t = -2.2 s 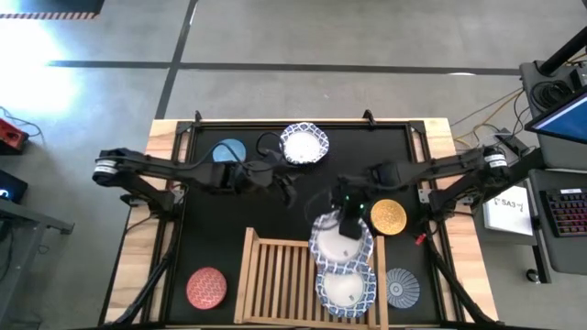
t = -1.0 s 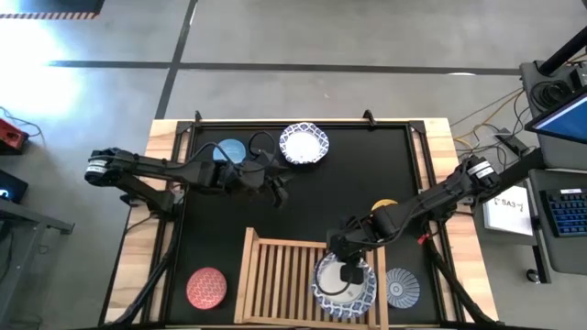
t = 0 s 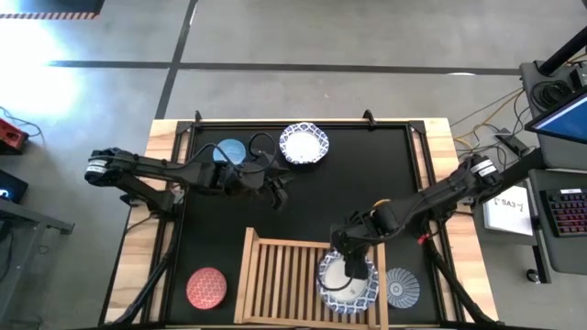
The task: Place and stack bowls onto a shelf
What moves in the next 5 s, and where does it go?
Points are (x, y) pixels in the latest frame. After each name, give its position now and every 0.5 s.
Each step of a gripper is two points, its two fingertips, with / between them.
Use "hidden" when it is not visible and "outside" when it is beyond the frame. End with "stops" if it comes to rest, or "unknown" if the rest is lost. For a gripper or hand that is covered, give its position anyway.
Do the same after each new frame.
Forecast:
blue and white patterned dish: (304, 143) (304, 143) (304, 143) (304, 143) (304, 143) (304, 143) (308, 144) (310, 152) (307, 180) (303, 200) (297, 210)
left gripper: (293, 180)/(288, 169) (293, 182)/(289, 171) (291, 182)/(287, 171) (280, 194)/(279, 183) (269, 207)/(272, 199) (265, 210)/(269, 202) (265, 210)/(269, 202) (267, 212)/(271, 203) (275, 217)/(278, 203) (282, 221)/(285, 206) (288, 223)/(289, 212)
right gripper: (347, 252)/(349, 262) (333, 212)/(337, 222) (326, 174)/(328, 184) (310, 156)/(312, 167) (301, 153)/(304, 165) (302, 156)/(303, 163) (306, 157)/(308, 162) (311, 164)/(312, 167) (316, 185)/(317, 190) (317, 202)/(318, 207) (314, 212)/(315, 217)

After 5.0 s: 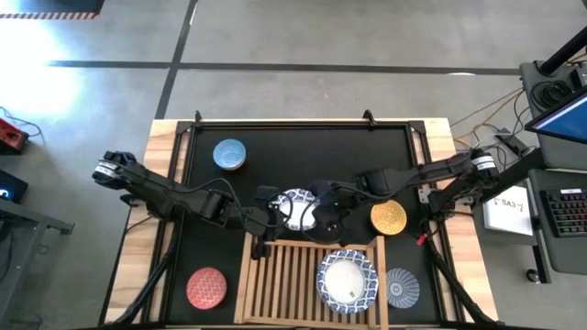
blue and white patterned dish: (297, 209) (296, 217) (297, 221) (311, 235) (325, 249) (339, 263) (343, 265) (346, 267) (347, 270) (342, 275) (340, 277)
left gripper: (288, 223)/(289, 212) (289, 230)/(286, 218) (287, 231)/(285, 225) (299, 245)/(297, 240) (311, 260)/(310, 255) (323, 274)/(322, 270) (326, 276)/(325, 271) stops
right gripper: (314, 212)/(315, 216) (313, 215)/(314, 219) (312, 214)/(316, 228) (326, 203)/(330, 218) (340, 193)/(344, 207) (354, 182)/(358, 196) stops

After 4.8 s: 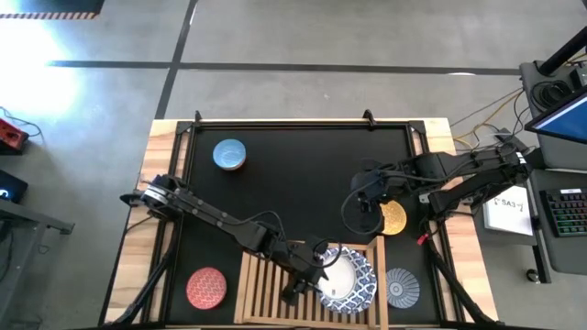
left gripper: (327, 280)/(327, 275) (326, 280)/(325, 275) (330, 280)/(328, 275) (327, 276)/(323, 267) (317, 244)/(318, 232) (302, 202)/(301, 190) (276, 184)/(271, 175) (251, 166)/(242, 160) (238, 165)/(230, 159) (235, 163)/(231, 159) (240, 163)/(237, 159)

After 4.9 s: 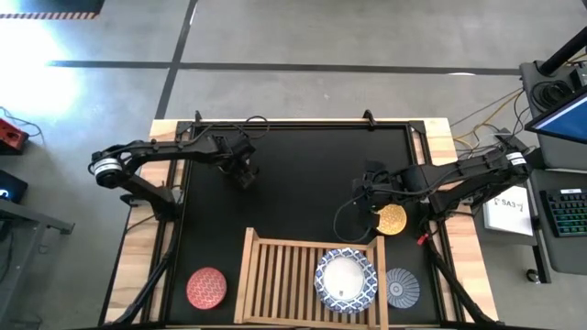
light blue bowl: hidden (262, 154) (286, 194) (293, 231) (291, 253) (286, 265) (286, 272) (286, 280) stops
left gripper: (236, 163)/(232, 159) (257, 161)/(255, 158) (278, 198)/(277, 193) (284, 240)/(283, 235) (285, 262)/(284, 258) (281, 273)/(281, 268) (280, 279)/(281, 274) (280, 286)/(282, 282) (271, 274)/(274, 269) (257, 249)/(262, 242) (243, 223)/(249, 214)

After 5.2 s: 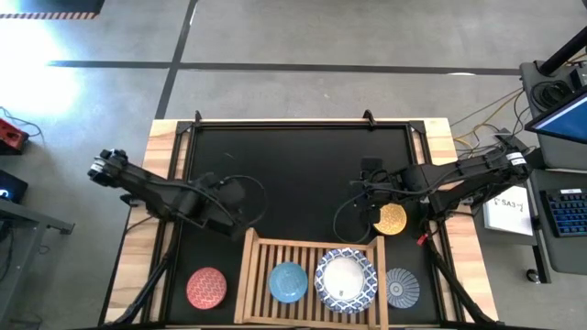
red patterned bowl: (206, 288) (206, 288) (206, 288) (206, 288) (206, 288) (208, 287) (211, 284) (222, 247) (233, 211) (257, 184) (281, 175)
left gripper: (238, 213)/(244, 204) (219, 234)/(228, 226) (204, 263)/(217, 257) (198, 279)/(212, 275) (197, 287)/(210, 282) (198, 291)/(208, 287) (204, 289)/(207, 286) (214, 253)/(217, 250) (225, 217)/(226, 213) (249, 192)/(248, 188) (272, 186)/(271, 181)
right gripper: (349, 182)/(354, 199) (349, 182)/(354, 199) (349, 182)/(354, 199) (349, 182)/(354, 199) (349, 182)/(354, 199) (349, 182)/(354, 199) (349, 182)/(354, 199) (345, 182)/(349, 199) (340, 182)/(345, 199) (329, 173)/(334, 190) (313, 166)/(318, 183)

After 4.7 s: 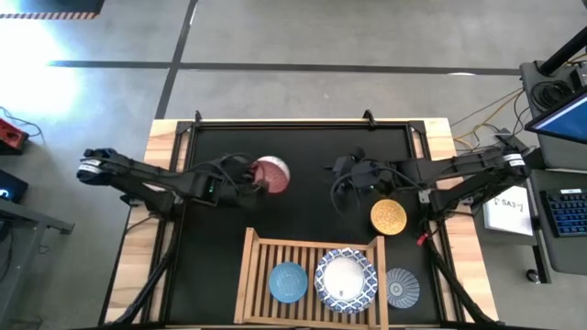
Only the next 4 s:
red patterned bowl: (271, 175) (288, 175) (293, 169) (297, 170) (300, 173) (306, 195) (309, 234) (301, 262) (293, 279)
left gripper: (261, 185)/(260, 181) (280, 186)/(279, 182) (285, 181)/(283, 176) (290, 184)/(287, 174) (294, 188)/(294, 170) (294, 185)/(287, 166) (289, 180)/(280, 167) (285, 182)/(276, 170) (281, 187)/(272, 175)
right gripper: (323, 167)/(328, 184) (306, 166)/(311, 182) (302, 166)/(308, 180) (306, 169)/(309, 177) (309, 171)/(311, 175) (311, 181)/(313, 185) (307, 217)/(310, 220) (296, 244)/(300, 247) (288, 261)/(292, 263)

